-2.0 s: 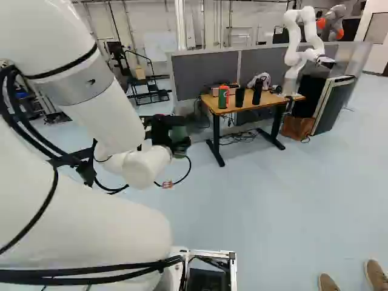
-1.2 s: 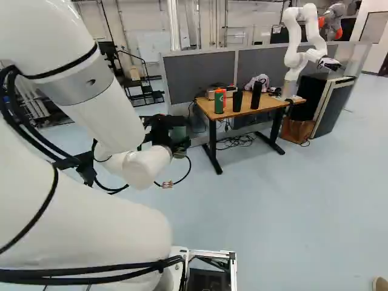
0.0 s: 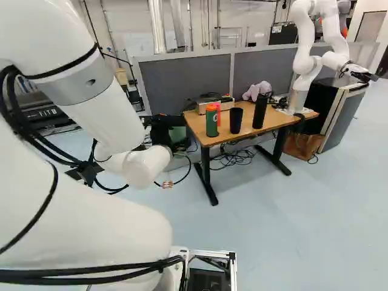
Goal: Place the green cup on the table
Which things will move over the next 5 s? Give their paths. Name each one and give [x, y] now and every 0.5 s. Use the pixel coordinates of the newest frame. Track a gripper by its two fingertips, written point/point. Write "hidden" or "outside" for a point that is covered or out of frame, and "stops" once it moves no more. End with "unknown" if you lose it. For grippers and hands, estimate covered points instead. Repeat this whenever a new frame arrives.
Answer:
green cup: [178, 139] [179, 134] [179, 128] [182, 122] [185, 116] [190, 112] [194, 112] [195, 114] [195, 113] [195, 114] [195, 117]
left gripper: [181, 124]/[190, 141] [183, 119]/[191, 137] [183, 113]/[190, 131] [185, 108]/[191, 126] [188, 103]/[194, 119] [190, 105]/[198, 117] [192, 108]/[202, 118] [193, 110]/[202, 120] [193, 109]/[202, 119] [193, 110]/[202, 120] [193, 113]/[202, 123]

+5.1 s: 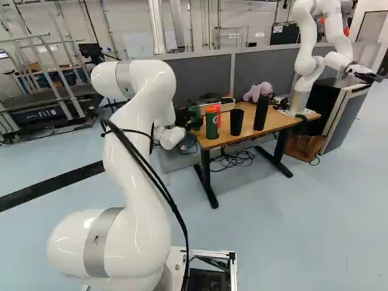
left gripper: [193, 113]/[202, 123] [192, 112]/[204, 123] [192, 111]/[205, 123] [192, 109]/[205, 121] [192, 104]/[205, 116] [192, 101]/[205, 112] [191, 99]/[203, 110] [189, 97]/[201, 108] [187, 96]/[199, 108] [184, 97]/[197, 108] [182, 97]/[195, 109]

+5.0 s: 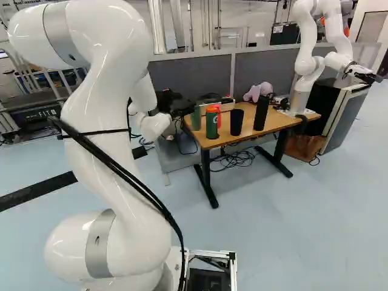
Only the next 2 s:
left gripper: [182, 97]/[195, 109] [183, 97]/[196, 112] [185, 97]/[196, 114] [187, 102]/[198, 123] [186, 111]/[198, 134]

